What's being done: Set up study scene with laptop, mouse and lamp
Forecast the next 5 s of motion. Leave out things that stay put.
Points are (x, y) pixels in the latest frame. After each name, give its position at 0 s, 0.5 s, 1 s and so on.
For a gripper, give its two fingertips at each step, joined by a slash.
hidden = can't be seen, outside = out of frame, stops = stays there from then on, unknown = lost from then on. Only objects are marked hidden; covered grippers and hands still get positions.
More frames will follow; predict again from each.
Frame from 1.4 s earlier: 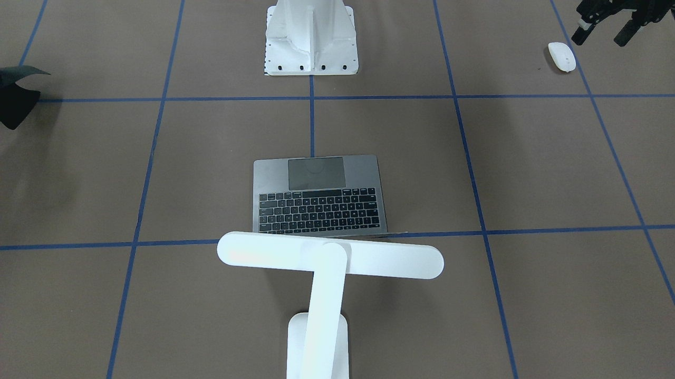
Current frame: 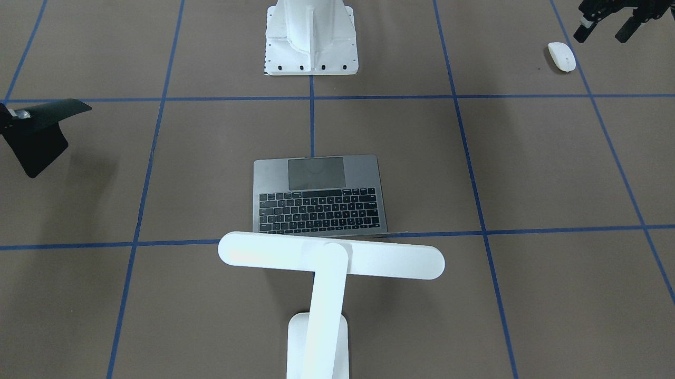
black mouse pad: (40, 132) (87, 143) (134, 154) (163, 162) (175, 166) (183, 169) (188, 173) (193, 176) stops
robot's right gripper: (55, 125)/(55, 125) (103, 138)/(103, 138) (140, 157)/(140, 157) (161, 173)/(161, 173) (182, 180)/(182, 180) (190, 189)/(190, 189) (199, 189)/(199, 189) (212, 183)/(201, 196) (223, 185)/(200, 207) (195, 208)/(167, 229) (111, 207)/(74, 226)

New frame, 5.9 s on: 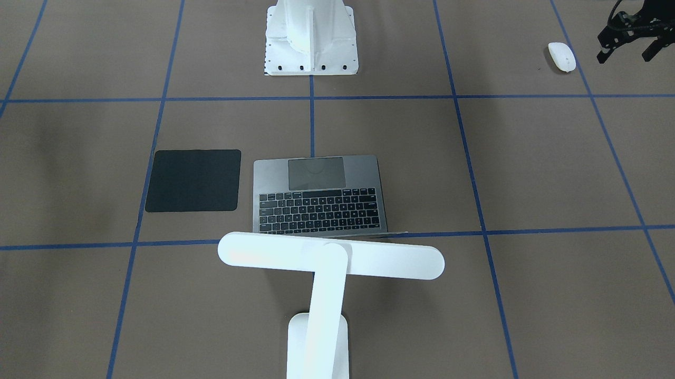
robot's left gripper: (643, 59)/(601, 61) (652, 74)/(616, 75) (655, 76)/(623, 80) (654, 72)/(625, 76) (650, 67)/(622, 71) (641, 84)/(613, 87) (617, 96)/(591, 99) (610, 81)/(584, 84) (595, 73)/(571, 78) (586, 70)/(563, 76) (584, 62)/(560, 67)

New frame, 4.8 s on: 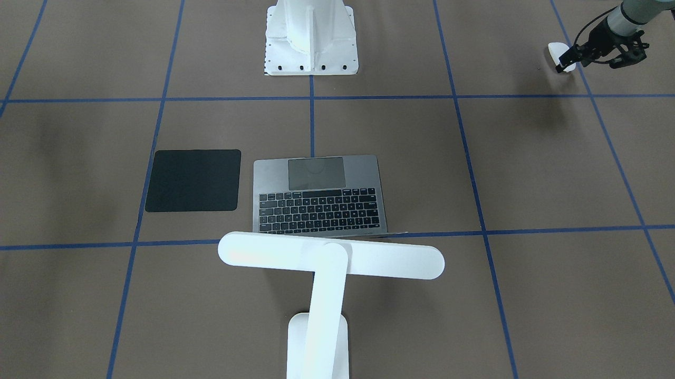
white computer mouse: (561, 57) (561, 57) (561, 57) (561, 57) (561, 57) (561, 57) (560, 57) (557, 56) (547, 54) (518, 52) (482, 49)
robot's left gripper: (582, 66)/(558, 71) (582, 59)/(557, 63) (575, 59)/(550, 63) (577, 58)/(552, 62) (576, 56)/(551, 61) (573, 55)/(550, 60) (568, 56)/(548, 60) (565, 56)/(549, 60) (555, 54)/(538, 57) (524, 54)/(508, 55) (487, 48)/(470, 50)

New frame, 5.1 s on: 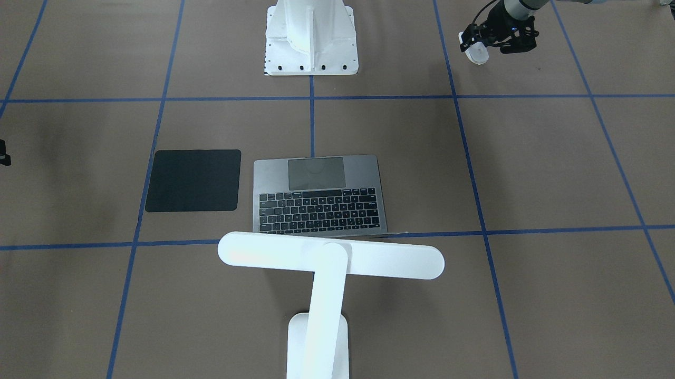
white computer mouse: (474, 48) (444, 57) (411, 68) (371, 84) (332, 100) (289, 117) (240, 134) (221, 148) (204, 162) (204, 165) (207, 169)
robot's left gripper: (479, 49)/(462, 50) (451, 55)/(433, 56) (420, 67)/(402, 68) (387, 82)/(366, 82) (346, 100)/(323, 100) (302, 117)/(278, 116) (255, 135)/(229, 134) (229, 150)/(203, 150) (219, 165)/(194, 164) stops

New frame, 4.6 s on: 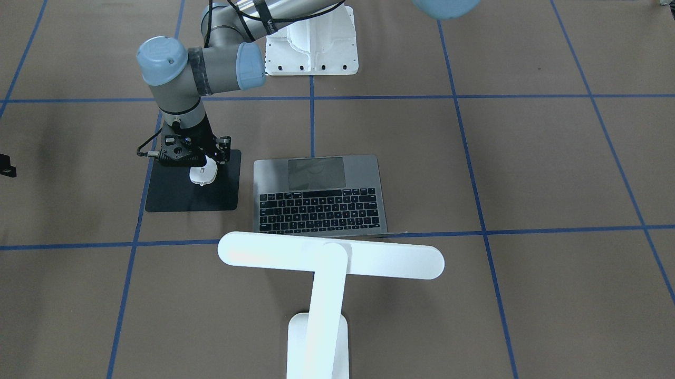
robot's left gripper: (219, 169)/(195, 168) (222, 169)/(193, 168) (223, 168)/(188, 167) (228, 167)/(191, 165) (313, 171)/(274, 166) (434, 181)/(395, 171) (574, 169)/(534, 158) (655, 154)/(615, 144) (674, 151)/(635, 143) outside/(649, 144) outside/(652, 144)
robot's right gripper: (11, 173)/outside (13, 173)/outside (14, 174)/outside (14, 177)/outside (12, 183)/outside (5, 191)/outside outside outside outside outside outside

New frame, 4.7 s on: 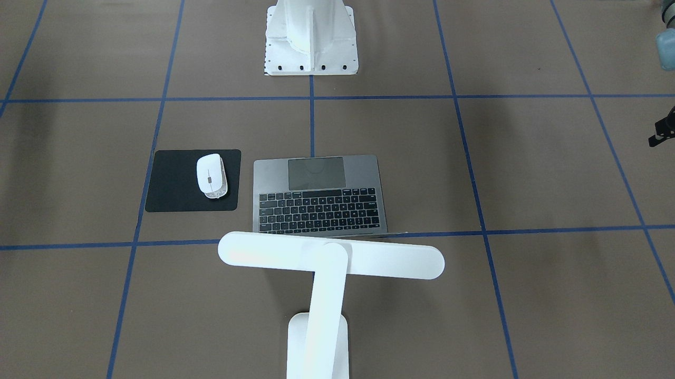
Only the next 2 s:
robot's left gripper: outside/(652, 144) outside/(652, 144) outside/(654, 144) outside/(661, 142) outside/(666, 141)

